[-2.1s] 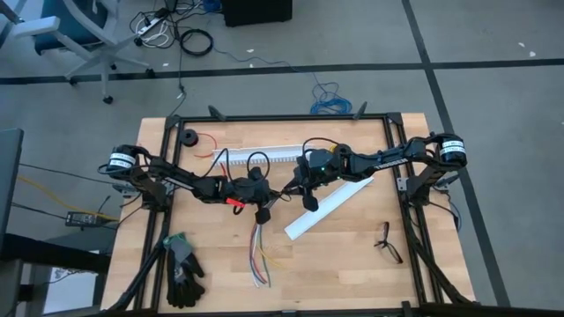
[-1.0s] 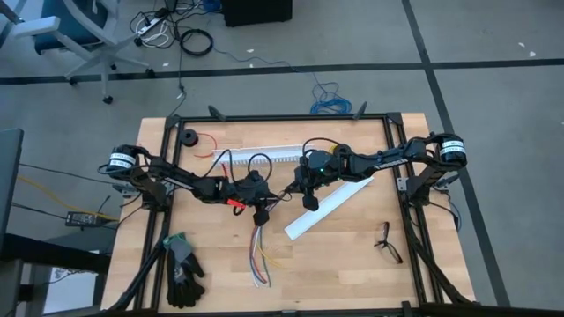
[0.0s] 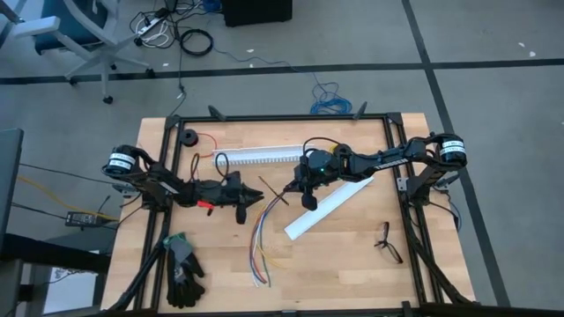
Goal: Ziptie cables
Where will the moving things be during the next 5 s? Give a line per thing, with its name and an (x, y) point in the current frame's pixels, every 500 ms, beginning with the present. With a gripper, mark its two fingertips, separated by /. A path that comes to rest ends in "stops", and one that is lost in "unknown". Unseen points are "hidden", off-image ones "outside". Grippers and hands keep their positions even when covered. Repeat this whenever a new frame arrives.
multicolored wire bundle: (259, 234) (259, 234) (259, 234) (258, 234) (260, 233) (271, 223) (280, 215) stops
black zip tie: (275, 192) (274, 193) (269, 193) (260, 192) (262, 193) (272, 187) (279, 184) (285, 186) (280, 186) stops
robot's left gripper: (264, 193)/(264, 197) (262, 188)/(264, 190) (262, 189)/(264, 190) (266, 194)/(267, 195) (266, 196)/(267, 198) (267, 196)/(268, 198) (267, 196)/(268, 198) (267, 196)/(268, 198) (270, 186)/(271, 188) (273, 186)/(275, 187) (276, 192)/(277, 194)
robot's right gripper: (286, 189)/(286, 188) (286, 190)/(286, 189) (285, 192)/(285, 191) (284, 195)/(284, 193) (288, 197)/(288, 195) (303, 183)/(304, 182) (309, 179)/(309, 178) (328, 182)/(329, 181) (324, 190)/(327, 183) stops

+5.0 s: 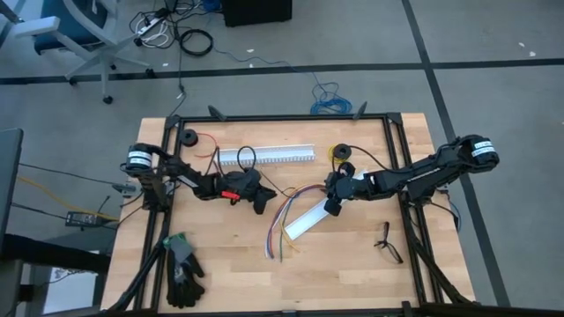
black zip tie: (278, 187) (278, 187) (279, 188) (285, 186) (292, 182) (292, 183) (287, 184) (286, 182) stops
robot's left gripper: (276, 192)/(277, 194) (271, 190)/(273, 193) (273, 185)/(274, 189) (285, 176)/(286, 180) (289, 173)/(291, 177) (289, 173)/(291, 177) (282, 165)/(284, 169) (262, 173)/(264, 177) (261, 176)/(263, 179) (264, 187)/(266, 190) (278, 193)/(280, 194)
robot's right gripper: (320, 189)/(323, 182) (320, 189)/(323, 181) (318, 188)/(321, 181) (309, 194)/(310, 187) (297, 191)/(298, 185) (290, 183)/(292, 178) (289, 186)/(290, 180) (287, 186)/(288, 181) (286, 185)/(288, 180) stops

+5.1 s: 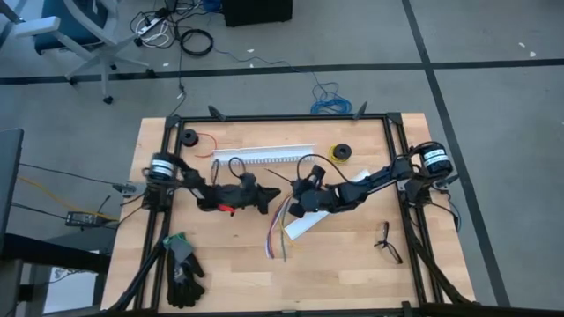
robot's left gripper: (280, 191)/(282, 192) (281, 186)/(282, 187) (282, 178)/(283, 179) (286, 176)/(287, 176) (286, 177)/(286, 177) (288, 178)/(288, 178) (288, 178)/(288, 178) (284, 171)/(284, 171) (290, 173)/(290, 173) stops
robot's right gripper: (291, 183)/(291, 183) (291, 186)/(291, 186) (289, 189)/(289, 189) (289, 188)/(289, 187) (291, 185)/(291, 185) (289, 197)/(290, 194) (289, 193)/(291, 188) (292, 187)/(294, 183) (289, 182)/(291, 178) stops

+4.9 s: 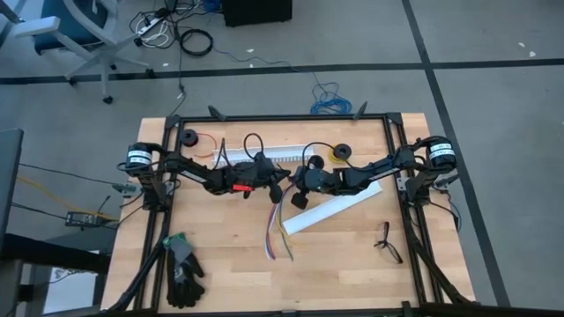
black zip tie: (287, 176) (290, 173) (289, 173) (288, 173) (288, 173) (288, 172) (288, 168) (288, 165) (288, 165) (288, 168) (289, 176)
robot's left gripper: (291, 171)/(291, 171) (292, 165)/(292, 165) (289, 167)/(289, 167) (289, 167)/(289, 167) (289, 167)/(289, 167) (290, 165)/(290, 165) (290, 158)/(290, 158) (288, 152)/(288, 152) (289, 151)/(289, 152) (285, 158)/(288, 163) (285, 168)/(288, 174)
robot's right gripper: (290, 178)/(290, 178) (294, 180)/(294, 180) (297, 185)/(297, 184) (292, 181)/(294, 176) (290, 179)/(292, 176) (291, 178)/(291, 177) (292, 178)/(292, 178) (300, 183)/(300, 183) (299, 185)/(299, 185) (297, 187)/(299, 182) (308, 178)/(309, 173)

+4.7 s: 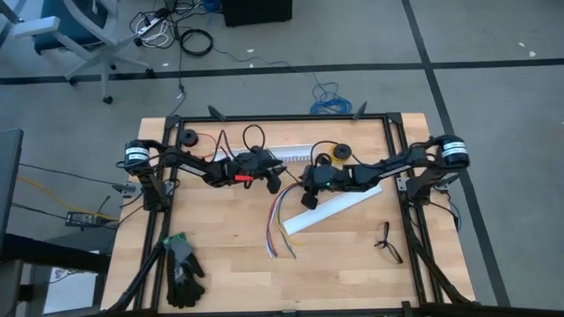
multicolored wire bundle: (278, 211) (278, 211) (278, 210) (278, 210) (277, 207) (276, 203) (276, 199) (276, 188) (276, 175) (276, 172) (276, 169)
black zip tie: (287, 171) (290, 180) (292, 189) (292, 189) (295, 194) (299, 202) (302, 207) (299, 203) (302, 198) (307, 195) (313, 191)
robot's left gripper: (283, 161)/(287, 167) (287, 173)/(289, 180) (285, 180)/(287, 187) (286, 180)/(288, 187) (288, 178)/(290, 185) (292, 174)/(294, 182) (292, 172)/(294, 180) (286, 174)/(287, 175) (281, 168)/(281, 169) (277, 169)/(277, 170) (275, 168)/(276, 169)
robot's right gripper: (297, 183)/(298, 178) (315, 181)/(317, 177) (312, 187)/(313, 182) (313, 185)/(313, 184) (318, 179)/(318, 179) (310, 176)/(310, 176) (305, 176)/(305, 176) (305, 169)/(305, 169) (312, 157)/(312, 157) (316, 152)/(316, 152) (321, 146)/(321, 146)

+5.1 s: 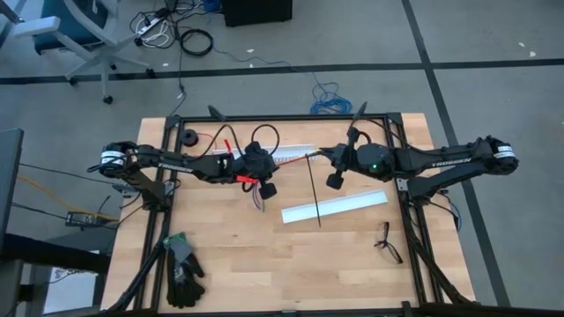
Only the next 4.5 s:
multicolored wire bundle: (276, 168) (273, 166) (263, 159) (254, 151) (251, 150) (254, 154) (254, 154) (249, 154) stops
black zip tie: (314, 190) (315, 185) (303, 180) (290, 177) (284, 179) (287, 184) (290, 183) (291, 176) (291, 174) (291, 170)
robot's left gripper: (276, 168)/(276, 169) (271, 169)/(272, 170) (260, 165)/(260, 166) (243, 140)/(243, 140) (245, 148)/(245, 149) (249, 151)/(249, 152) (242, 147)/(243, 154) (239, 149)/(240, 156) (238, 150)/(239, 158) (240, 155)/(242, 162)
robot's right gripper: (322, 146)/(322, 146) (324, 142)/(324, 142) (316, 149)/(316, 149) (304, 146)/(304, 146) (304, 149)/(304, 149) (307, 157)/(307, 157) (309, 156)/(309, 156) (306, 149)/(306, 149) (303, 156)/(303, 156) (301, 163)/(301, 163)

